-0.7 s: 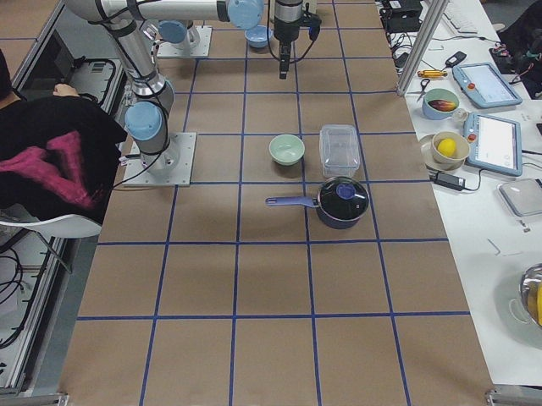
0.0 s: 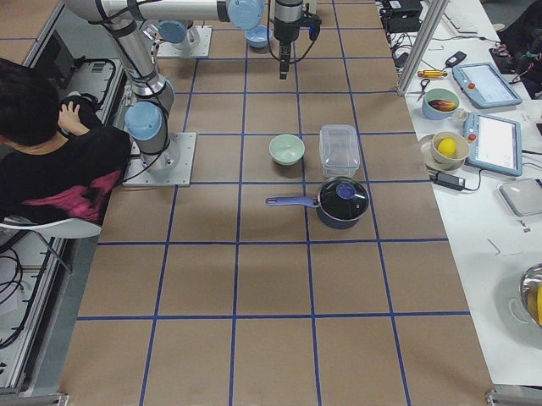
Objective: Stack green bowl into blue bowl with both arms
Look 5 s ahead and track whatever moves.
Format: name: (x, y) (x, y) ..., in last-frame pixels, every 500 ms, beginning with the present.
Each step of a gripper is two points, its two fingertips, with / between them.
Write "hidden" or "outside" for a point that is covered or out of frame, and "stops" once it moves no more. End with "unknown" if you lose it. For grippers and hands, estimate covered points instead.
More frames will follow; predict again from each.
green bowl: (286, 150) (286, 150) (286, 150) (286, 150) (286, 150) (286, 150) (286, 148) (286, 145) (286, 142) (286, 139) (290, 128)
blue bowl: (258, 36) (258, 36) (258, 36) (258, 36) (258, 36) (258, 36) (267, 44) (279, 56) (292, 68) hidden hidden
left gripper: outside outside outside outside outside (260, 47)/(260, 43) (268, 54)/(268, 50) (282, 65)/(282, 62) (295, 75)/(295, 73) (300, 85)/(300, 82) (299, 90)/(299, 87)
right gripper: (283, 79)/(284, 74) (283, 79)/(284, 74) (283, 79)/(284, 74) (285, 93)/(285, 88) (288, 123)/(288, 117) (292, 152)/(291, 145) (292, 161)/(292, 155) (291, 159)/(291, 154) (290, 157)/(290, 153) (291, 154)/(291, 151) (294, 143)/(294, 140)

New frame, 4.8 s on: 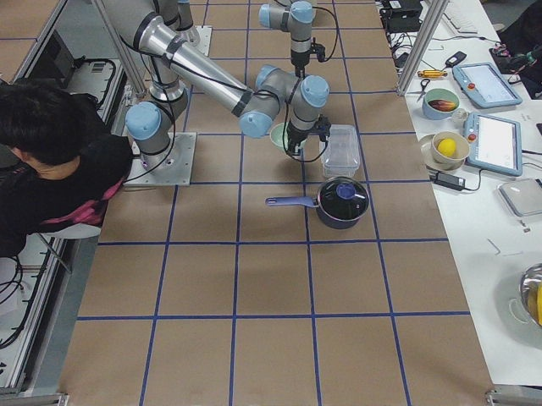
green bowl: (287, 137) (294, 115) (302, 93) (306, 79) (305, 76) (305, 72) (299, 80) stops
right gripper: (292, 153)/(292, 150) (297, 129)/(297, 126) (301, 105)/(302, 102) (304, 91)/(304, 87) (304, 87)/(305, 84) (305, 84)/(305, 81) (299, 89)/(300, 86) (303, 93)/(303, 88) (308, 96)/(309, 90) (300, 85)/(301, 80) (294, 78)/(295, 73)

